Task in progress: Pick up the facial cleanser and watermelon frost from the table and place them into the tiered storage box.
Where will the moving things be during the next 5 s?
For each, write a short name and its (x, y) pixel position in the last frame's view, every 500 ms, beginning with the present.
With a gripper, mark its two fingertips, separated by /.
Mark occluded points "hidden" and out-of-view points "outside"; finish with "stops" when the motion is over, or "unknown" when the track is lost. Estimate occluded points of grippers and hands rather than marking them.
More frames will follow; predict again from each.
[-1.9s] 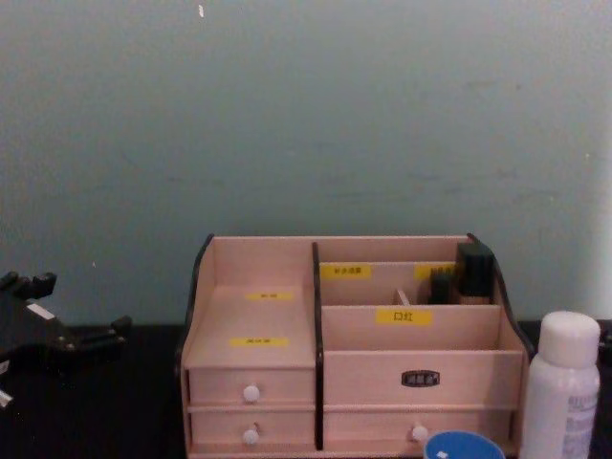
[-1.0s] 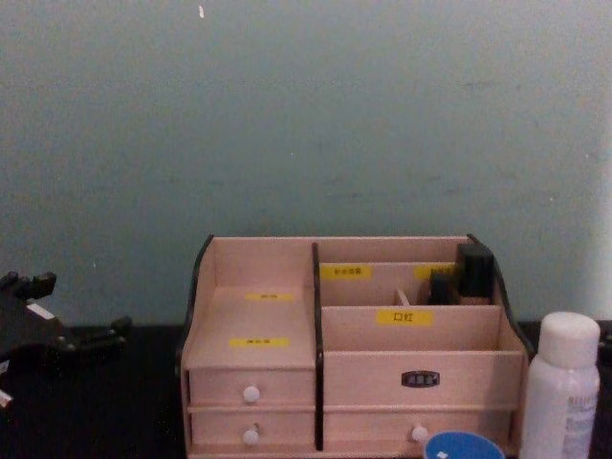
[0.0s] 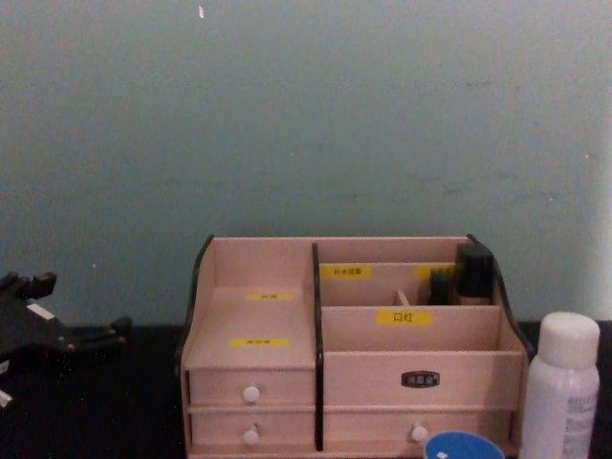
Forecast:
white spray bottle: (561, 413) (561, 413) (561, 413) (561, 413) (561, 413) (561, 414) (556, 416) (568, 394) (567, 296) (516, 221) (457, 198)
robot's right gripper: outside outside (555, 419)/outside (529, 406)/(591, 371) (521, 409)/(582, 373) (524, 406)/(579, 374) (533, 399)/(569, 378) (546, 382)/(581, 362) (558, 273)/(593, 258) (497, 192)/(532, 182) (438, 177)/(471, 169)

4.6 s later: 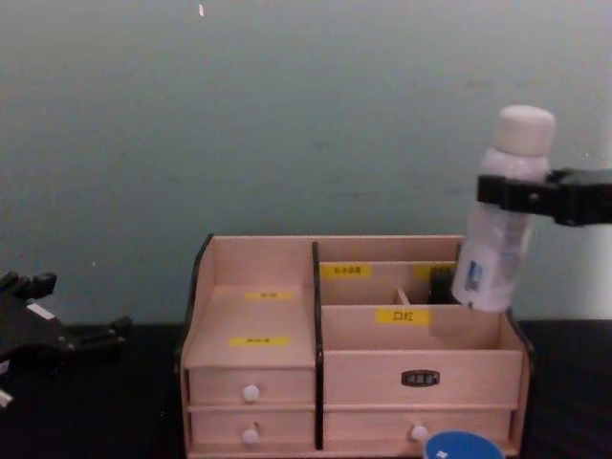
white spray bottle: (504, 208) (448, 198) (408, 203) (390, 216) (378, 227) (375, 249) (378, 267) (379, 273) (377, 277) stops
robot's right gripper: (485, 185)/(519, 176) (429, 176)/(461, 169) (390, 182)/(422, 177) (374, 195)/(405, 190) (362, 207)/(392, 201) (359, 232)/(390, 224) (360, 250)/(391, 242) (361, 254)/(392, 245) (352, 257)/(402, 242) (352, 252)/(404, 237) (377, 227)/(429, 211)

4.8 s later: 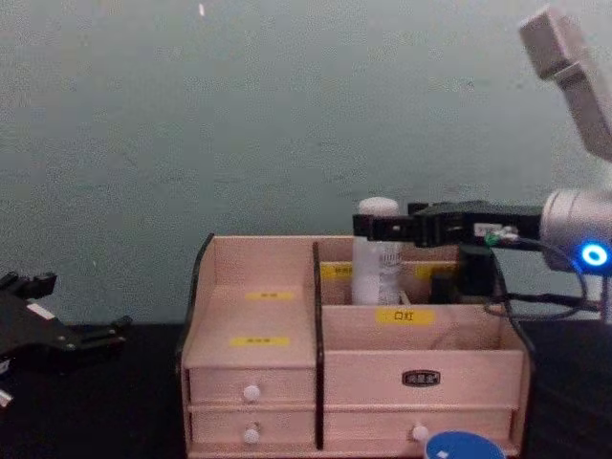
frosted jar with blue lid: (458, 457) (458, 457) (458, 457) (458, 457) (458, 457) (458, 457) (458, 457) (458, 457) (456, 457) (455, 457) (452, 446)
robot's right gripper: (361, 223)/(414, 209) (411, 275)/(462, 252) (443, 386)/(490, 347) (441, 457)/(487, 409) outside/(478, 423) outside/(476, 430) outside/(478, 434) outside/(484, 436) outside/(480, 438) outside/(476, 443) outside/(475, 423)

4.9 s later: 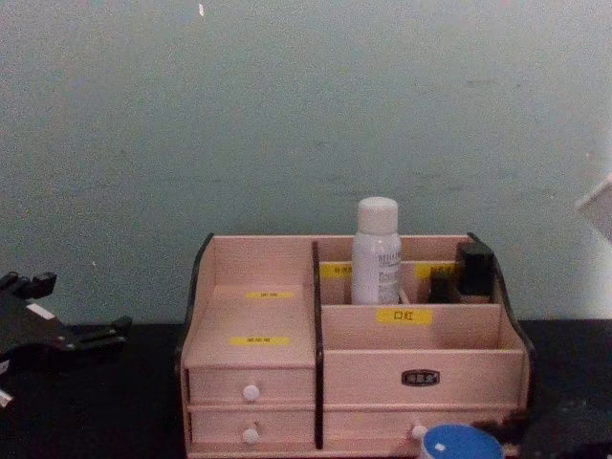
frosted jar with blue lid: (455, 457) (439, 395) (391, 295) (334, 240) (301, 234) (284, 255) (267, 276) (262, 288) (265, 294) stops
robot's right gripper: outside/(476, 435) (431, 388)/(461, 352) (380, 274)/(413, 246) (323, 222)/(357, 200) (262, 209)/(297, 190) (244, 236)/(279, 218) (245, 266)/(279, 247) (249, 273)/(283, 255) (251, 280)/(286, 263) (249, 283)/(288, 263) (245, 285)/(294, 260)

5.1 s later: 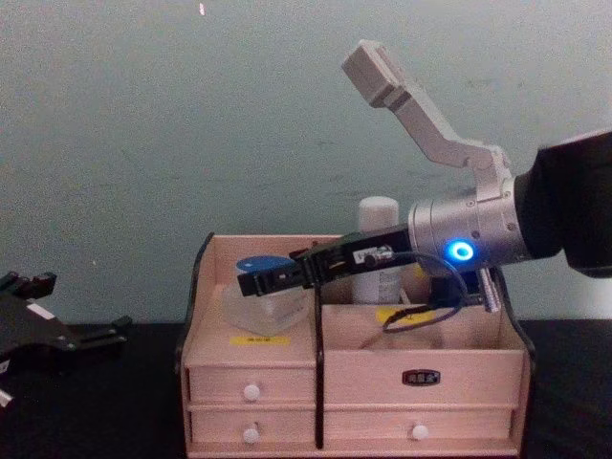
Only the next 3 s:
robot's right gripper: (245, 285)/(294, 260) (244, 287)/(292, 262) (243, 237)/(293, 215) (318, 173)/(372, 157) (427, 176)/(488, 162) (494, 214)/(562, 195) (525, 224)/(598, 206)

